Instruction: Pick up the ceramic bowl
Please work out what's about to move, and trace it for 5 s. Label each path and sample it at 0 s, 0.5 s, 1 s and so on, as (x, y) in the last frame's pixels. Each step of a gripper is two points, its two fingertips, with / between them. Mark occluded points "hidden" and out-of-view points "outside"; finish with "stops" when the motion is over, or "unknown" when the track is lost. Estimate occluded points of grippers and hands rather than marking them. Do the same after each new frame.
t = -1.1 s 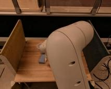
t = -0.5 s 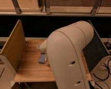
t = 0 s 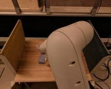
robot's right gripper: (47, 63)/(58, 61) (47, 63)/(58, 61) (49, 60)/(60, 58) (51, 55)/(62, 54) (52, 50)/(62, 50) (51, 50)/(61, 50) (52, 49)/(62, 50) (55, 50)/(64, 52) (54, 50)/(63, 52) (55, 51)/(60, 52) (59, 53)/(59, 53)

